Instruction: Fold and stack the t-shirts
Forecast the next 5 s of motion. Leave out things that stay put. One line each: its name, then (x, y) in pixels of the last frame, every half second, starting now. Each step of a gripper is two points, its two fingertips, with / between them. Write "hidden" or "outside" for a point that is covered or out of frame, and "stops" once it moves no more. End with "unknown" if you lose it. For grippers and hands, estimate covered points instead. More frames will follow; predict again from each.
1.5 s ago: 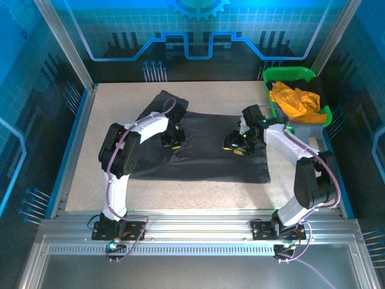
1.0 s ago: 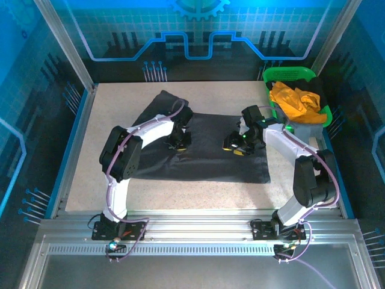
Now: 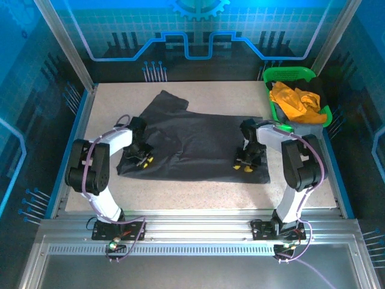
dark gray t-shirt: (192, 144) (181, 149) (170, 154) (168, 155) (168, 155) (172, 153) (173, 153) (173, 153) (174, 157) (174, 160) (174, 165)
robot's left gripper: (144, 163)/(147, 160) (120, 174)/(122, 170) (109, 171)/(114, 164) (134, 107)/(140, 101) (131, 100)/(138, 93) (134, 100)/(140, 93) (141, 106)/(147, 101) (142, 106)/(142, 106) (130, 104)/(130, 104) (113, 143)/(113, 143) (111, 164)/(111, 164)
robot's right gripper: (239, 167)/(247, 170) (220, 175)/(229, 176) (216, 167)/(227, 169) (234, 118)/(243, 121) (237, 123)/(239, 124) (245, 120)/(245, 120) (244, 120)/(244, 120) (242, 122)/(242, 122) (244, 115)/(244, 115) (245, 132)/(245, 132) (245, 142)/(245, 142)

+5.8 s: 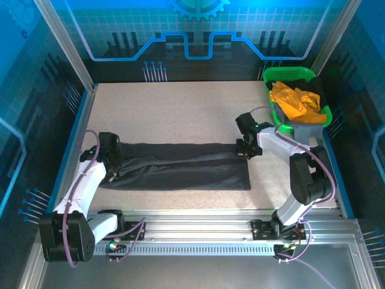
dark gray t-shirt: (174, 167) (174, 168) (174, 168) (175, 168) (186, 163) (197, 157) stops
robot's left gripper: (111, 168)/(111, 168) (105, 170)/(111, 165) (154, 145)/(159, 142) (179, 157)/(183, 156) (193, 151)/(198, 150) (188, 142)/(197, 139) (158, 143)/(167, 142) (160, 149)/(162, 149) (167, 156)/(167, 156) (172, 176)/(177, 171) (156, 160)/(161, 152)
robot's right gripper: (248, 152)/(248, 152) (246, 148)/(251, 149) (242, 161)/(243, 161) (245, 161)/(247, 162) (258, 150)/(260, 150) (255, 137)/(261, 138) (216, 136)/(224, 137) (216, 136)/(223, 138) (217, 137)/(224, 138) (218, 140)/(225, 141) (215, 141)/(222, 143)

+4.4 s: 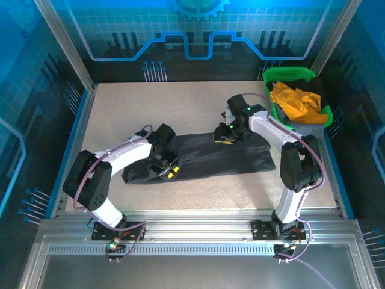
robot's left gripper: (171, 172)/(174, 169) (161, 165)/(168, 156) (153, 165)/(158, 161) (154, 178)/(154, 178) (152, 183)/(157, 180) (171, 174)/(179, 169) (170, 176)/(179, 171) (176, 174)/(178, 173) (186, 174)/(186, 174) (181, 177)/(191, 175) (176, 176)/(183, 172)
robot's right gripper: (218, 139)/(225, 141) (217, 140)/(224, 142) (209, 145)/(216, 146) (209, 145)/(216, 145) (208, 144)/(215, 145) (204, 143)/(211, 144) (209, 142)/(217, 144) (209, 141)/(217, 143) (210, 143)/(218, 145) (211, 145)/(219, 147) (205, 151)/(212, 153)

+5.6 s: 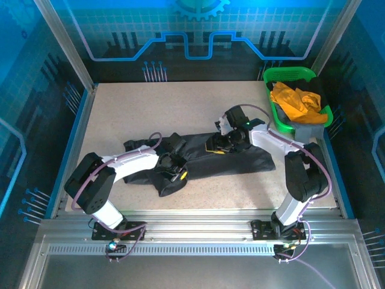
robot's left gripper: (183, 173)/(183, 172) (184, 175)/(184, 175) (191, 179)/(197, 175) (165, 162)/(170, 156) (130, 163)/(135, 157) (130, 154)/(135, 149) (125, 144)/(125, 144) (129, 148)/(133, 143) (138, 164)/(143, 160) (138, 170)/(142, 166) (138, 166)/(142, 163)
robot's right gripper: (208, 148)/(216, 150) (210, 148)/(217, 150) (210, 148)/(217, 150) (199, 151)/(205, 152) (202, 147)/(209, 149) (205, 148)/(212, 150) (209, 153)/(216, 154) (217, 156)/(225, 158) (220, 159)/(227, 161) stops

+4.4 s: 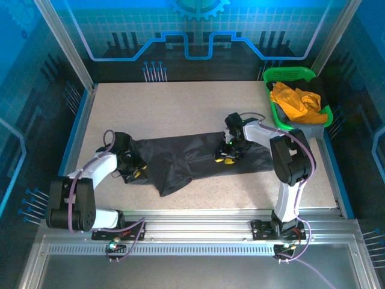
robot's left gripper: (137, 170)/(142, 166) (138, 168)/(142, 165) (138, 166)/(142, 163) (139, 162)/(140, 162) (138, 151)/(139, 151) (138, 161)/(142, 159) (141, 157)/(141, 157) (140, 150)/(140, 150) (137, 142)/(137, 142) (133, 143)/(133, 143) (127, 150)/(131, 148)

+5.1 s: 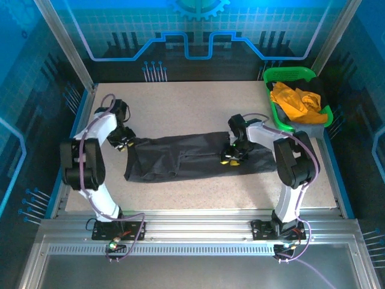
dark gray t-shirt: (200, 156) (200, 156) (200, 156) (201, 154) (207, 146) (203, 141) (202, 138) (202, 138) (202, 140) (202, 140) (201, 137)
robot's left gripper: (121, 146)/(126, 144) (151, 165)/(152, 164) (150, 167)/(155, 164) (163, 163)/(165, 162) (173, 121)/(175, 119) (193, 96)/(195, 91) (181, 98)/(187, 91) (172, 174)/(179, 170) (175, 195)/(183, 192) (180, 194)/(180, 194) (180, 182)/(180, 182)
robot's right gripper: (226, 162)/(233, 163) (230, 146)/(236, 148) (229, 148)/(235, 150) (245, 145)/(250, 146) (236, 165)/(242, 165) (204, 167)/(209, 169) (228, 160)/(236, 163) (229, 174)/(234, 174) (229, 188)/(230, 188) (229, 190)/(229, 190) (227, 183)/(227, 183)

